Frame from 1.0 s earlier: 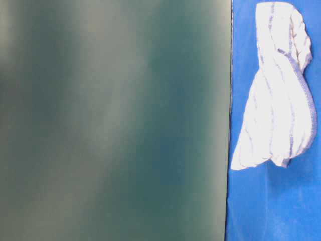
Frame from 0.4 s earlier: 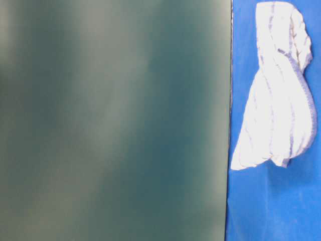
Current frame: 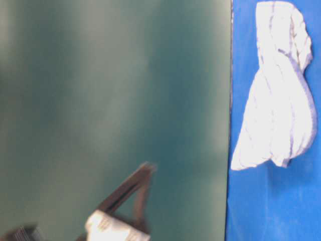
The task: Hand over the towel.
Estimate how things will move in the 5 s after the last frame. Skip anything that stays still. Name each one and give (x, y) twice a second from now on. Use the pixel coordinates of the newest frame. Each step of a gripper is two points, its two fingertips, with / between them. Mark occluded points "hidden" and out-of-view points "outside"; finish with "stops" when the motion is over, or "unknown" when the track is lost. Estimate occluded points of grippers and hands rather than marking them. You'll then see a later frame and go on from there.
white towel with blue stripes: (278, 95) (278, 95) (278, 90) (247, 91) (191, 110) (136, 129) (137, 127) (138, 138) (143, 174) (143, 168) (124, 111)
left gripper: (154, 166)/(146, 164) (268, 133)/(262, 136) (279, 136)/(276, 144) (208, 131)/(206, 136) (131, 142)/(131, 148) (54, 154)/(57, 161) (54, 153)/(57, 161) (54, 153)/(57, 161) (55, 155)/(59, 162) (66, 156)/(70, 163) (59, 174)/(41, 191)
right gripper: outside outside outside outside outside outside outside (84, 95)/(102, 88) (96, 154)/(109, 138) (106, 152)/(108, 142) (88, 78)/(91, 70)

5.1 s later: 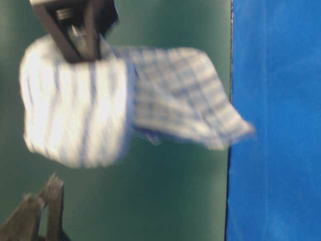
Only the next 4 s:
white towel with blue stripes: (120, 101) (96, 40) (211, 90) (281, 115) stops
left gripper: (57, 177)/(36, 196) (44, 210)/(14, 236) (46, 208)/(17, 232) (48, 207)/(19, 230) (49, 207)/(22, 230) (51, 206)/(23, 229) (57, 206)/(31, 227) (63, 207)/(40, 227) outside
right gripper: (84, 65)/(88, 58) (66, 1)/(70, 1) (194, 69)/(193, 64) (265, 103)/(261, 98) (257, 102)/(250, 98) (189, 84)/(186, 78) (90, 45)/(86, 37) (80, 25)/(67, 18) outside

